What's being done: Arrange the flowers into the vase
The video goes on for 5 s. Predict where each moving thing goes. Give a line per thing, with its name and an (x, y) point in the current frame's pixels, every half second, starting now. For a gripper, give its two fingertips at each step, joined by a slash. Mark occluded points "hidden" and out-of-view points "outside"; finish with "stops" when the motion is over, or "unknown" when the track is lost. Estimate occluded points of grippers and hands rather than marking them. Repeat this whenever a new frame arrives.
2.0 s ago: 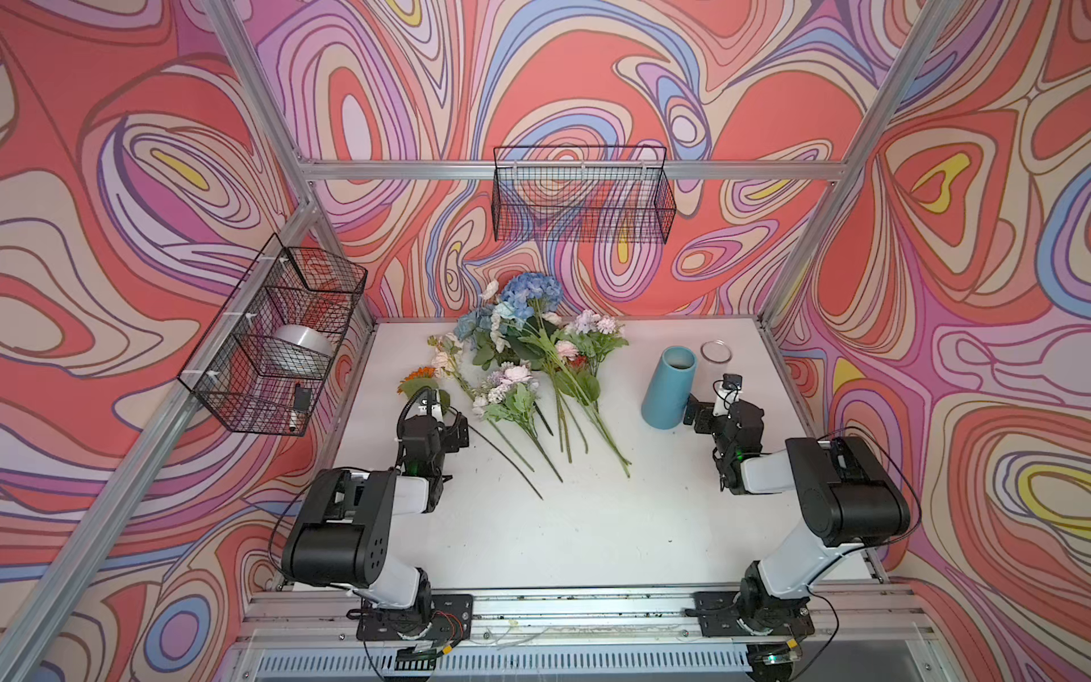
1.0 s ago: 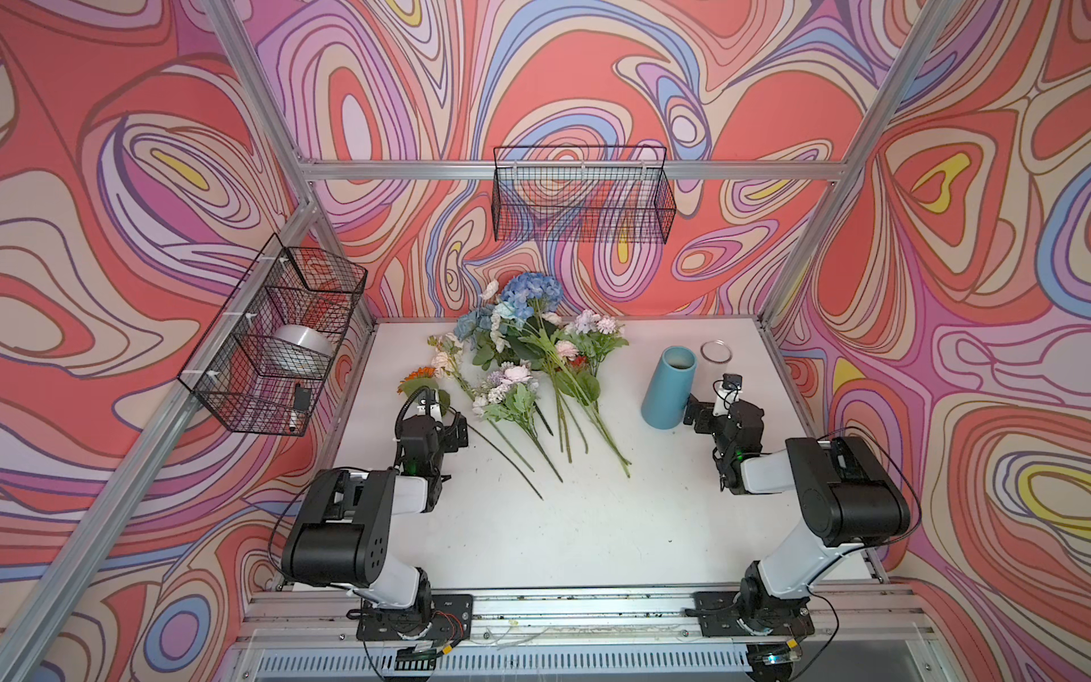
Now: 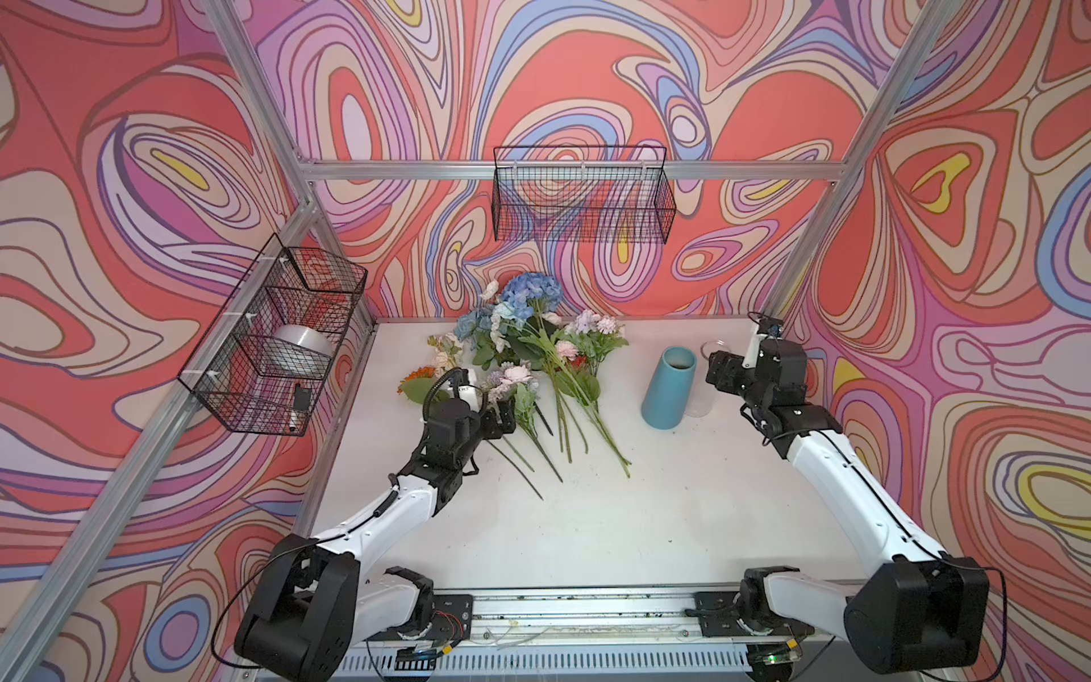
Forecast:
orange sunflower: (457, 418) (457, 418) (457, 418) (457, 418) (457, 418) (457, 418) (457, 418) (457, 419) (467, 398) (487, 360) (507, 322)
robot's left gripper: (474, 400)/(512, 397) (498, 406)/(535, 405) (461, 417)/(503, 410) (440, 428)/(483, 416) (422, 443)/(463, 426) (436, 425)/(470, 408) (449, 420)/(469, 407) (454, 415)/(457, 412) (444, 410)/(446, 409) (486, 328)/(488, 327) (523, 313)/(525, 313)
robot's right gripper: (711, 357)/(747, 365) (693, 348)/(709, 355) (680, 353)/(689, 356) (674, 351)/(680, 353) (662, 355)/(676, 358) (663, 336)/(697, 343) (657, 347)/(697, 354) (663, 338)/(703, 345) (656, 330)/(692, 334) (569, 359)/(584, 350) (528, 375)/(536, 366)

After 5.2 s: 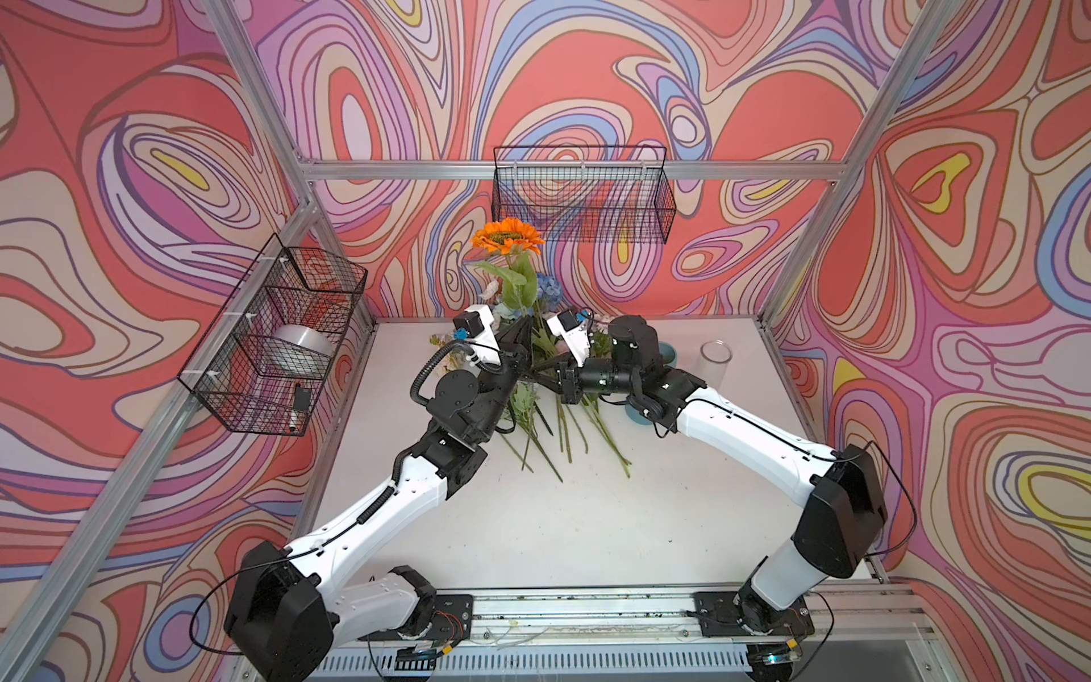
orange sunflower: (515, 307) (556, 302) (624, 261) (694, 205) (707, 206) (699, 224) (669, 272) (657, 298) stops
robot's left gripper: (529, 317)/(531, 317) (513, 324)/(553, 327) (477, 389)/(519, 381) (482, 397)/(523, 388) (488, 397)/(528, 388) (492, 396)/(532, 387) (460, 403)/(496, 386) (450, 419)/(482, 397) (447, 413)/(475, 389) (446, 426)/(473, 402) (455, 419)/(485, 401)
robot's right gripper: (527, 373)/(527, 373) (534, 372)/(535, 371) (628, 315)/(629, 315) (677, 273)/(678, 273) (685, 279)/(687, 279) (688, 286)/(690, 285) (656, 334)/(658, 334) (650, 348)/(666, 346) (640, 350)/(654, 347) (566, 398)/(576, 394) (573, 379)/(580, 376)

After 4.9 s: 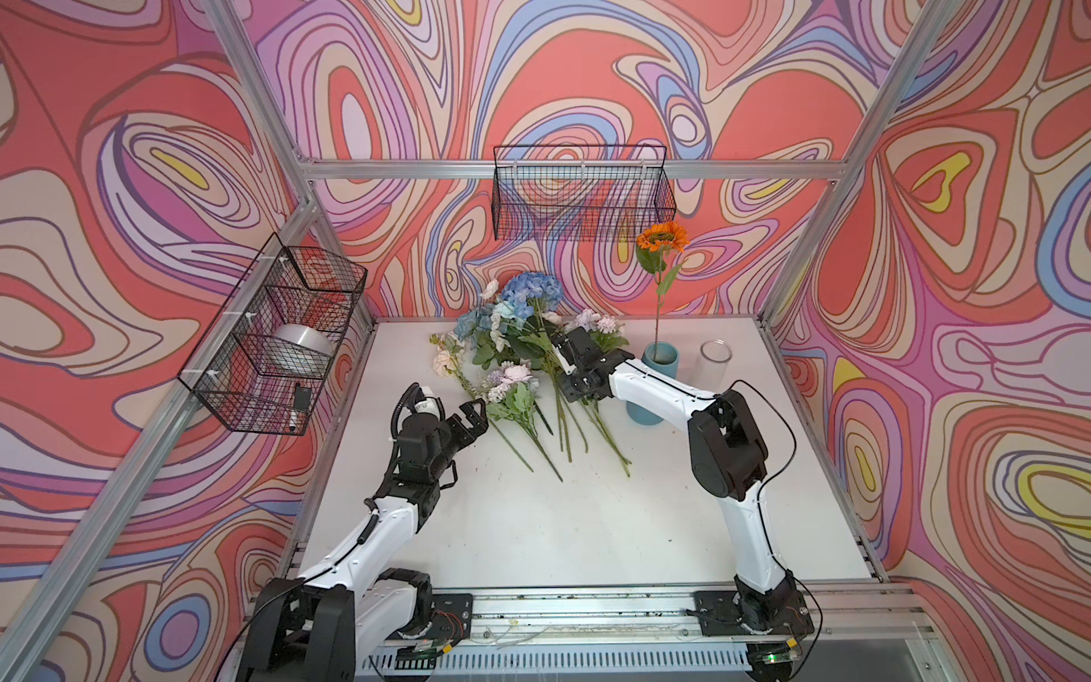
white poppy stem: (552, 363) (552, 363) (547, 367) (547, 367) (547, 367) (545, 367) (540, 339) (530, 359) (532, 296) (597, 242) (696, 181)
robot's left gripper: (452, 420)/(482, 402) (458, 418)/(489, 402) (458, 418)/(489, 401) (453, 416)/(484, 399) (453, 417)/(484, 400) (455, 416)/(485, 399) (491, 403)/(513, 398) (538, 418)/(551, 417) (559, 406)/(570, 409) (562, 387)/(578, 395) (568, 378)/(586, 384)
robot's right gripper: (570, 384)/(577, 380) (572, 376)/(578, 373) (567, 385)/(578, 379) (560, 382)/(567, 377) (556, 382)/(562, 378) (559, 378)/(561, 377) (552, 357)/(554, 356) (546, 379)/(548, 378) (550, 329)/(552, 328) (602, 305)/(604, 304) (697, 255)/(700, 254)

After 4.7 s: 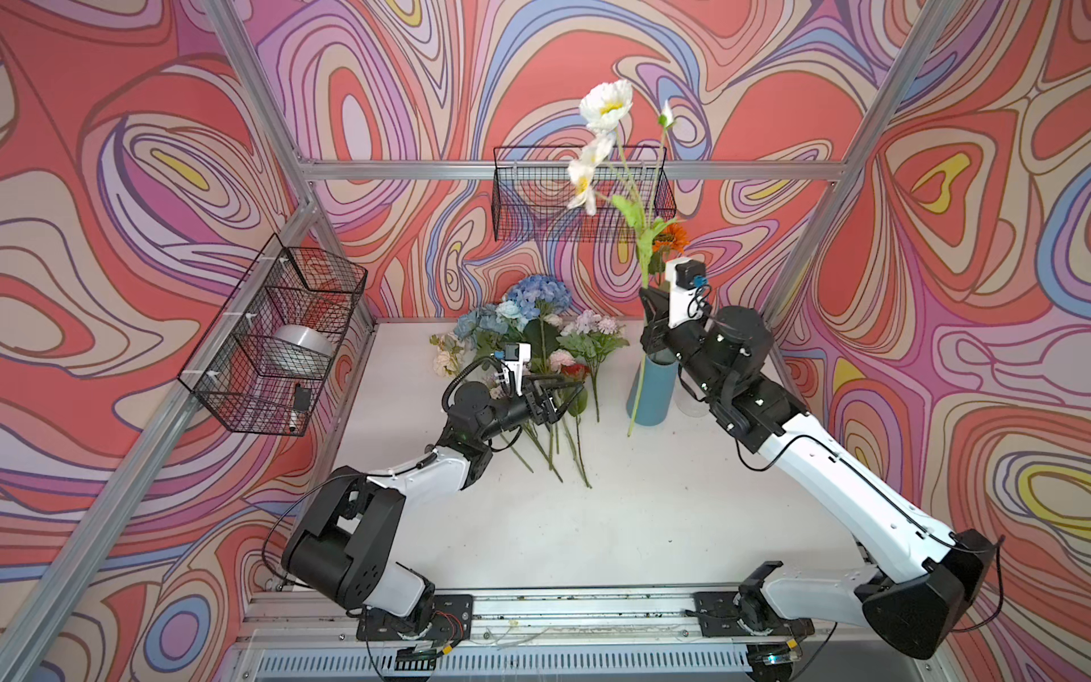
white poppy stem: (632, 222) (738, 153) (697, 176) (658, 266) (624, 283) stops
blue hydrangea: (542, 343) (542, 343) (542, 343) (542, 343) (542, 343) (542, 343) (542, 343) (542, 343) (542, 343) (539, 336) (522, 319)
robot's left gripper: (565, 378)/(582, 386) (570, 381)/(589, 386) (567, 385)/(589, 390) (564, 382)/(587, 387) (548, 382)/(576, 385) (494, 380)/(525, 372) (479, 392)/(511, 382) (484, 405)/(515, 396) (484, 404)/(515, 395) (483, 402)/(514, 394) (469, 417)/(499, 403)
robot's right gripper: (641, 290)/(644, 289) (722, 225)/(725, 225) (693, 241)/(695, 241) (661, 314)/(663, 313) (650, 332)/(670, 329) (611, 373)/(628, 369) (555, 402)/(567, 403) (542, 399)/(552, 400) (544, 401)/(552, 402) (548, 402)/(549, 402) (542, 396)/(544, 396)

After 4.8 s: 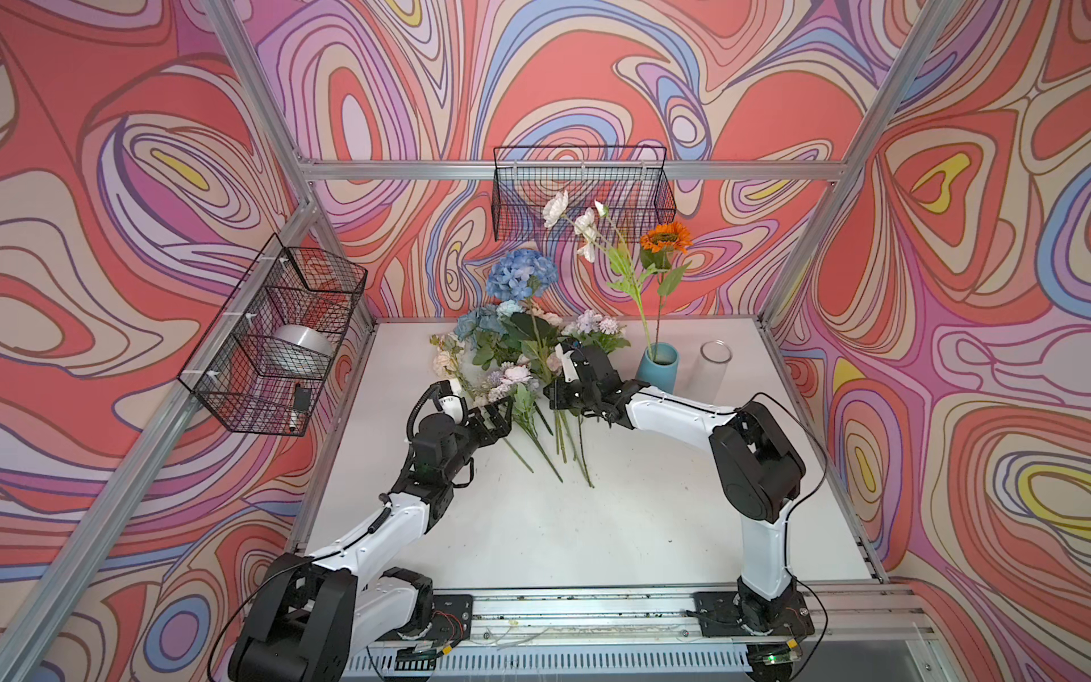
blue hydrangea: (532, 326) (507, 308) (512, 278) (577, 227) (655, 201) (733, 176) (703, 227) (685, 264) (677, 293) stops
robot's left gripper: (480, 408)/(510, 398) (456, 411)/(485, 395) (481, 386)/(508, 385) (545, 363)/(573, 374) (573, 362)/(599, 372) (573, 377)/(598, 385) (573, 379)/(598, 386) (573, 379)/(598, 386) (566, 378)/(593, 384) (534, 375)/(560, 371) (486, 372)/(514, 361)
robot's right gripper: (545, 391)/(546, 391) (528, 396)/(529, 396) (541, 349)/(543, 347) (607, 327)/(610, 326) (710, 303)/(713, 303) (692, 275)/(694, 275) (669, 315)/(672, 314) (662, 337)/(665, 336) (657, 346)/(669, 344) (651, 352)/(671, 348) (569, 400)/(586, 391)

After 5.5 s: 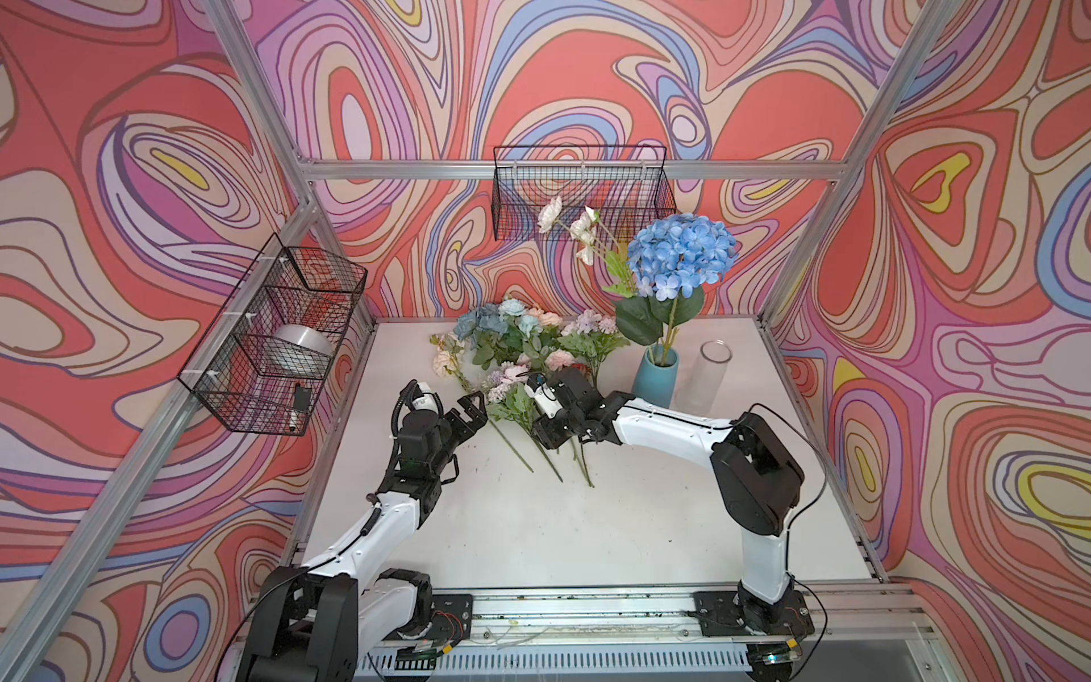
red gerbera: (575, 402) (575, 402) (575, 402) (577, 404) (587, 396) (608, 379) (641, 344) (641, 314) (641, 314) (640, 321) (636, 339)
robot's left gripper: (453, 414)/(481, 394) (455, 414)/(484, 395) (460, 414)/(488, 396) (464, 413)/(490, 395) (472, 406)/(497, 389) (509, 383)/(536, 375) (557, 373)/(583, 370) (582, 363)/(606, 363) stops
robot's right gripper: (532, 433)/(548, 421) (572, 415)/(584, 411) (574, 416)/(588, 414) (581, 429)/(583, 429) (590, 406)/(592, 406) (612, 403)/(614, 402) (645, 367)/(647, 366) (649, 312)/(650, 310) (633, 310)/(635, 309) (641, 334)/(643, 333) (642, 344)/(649, 341)

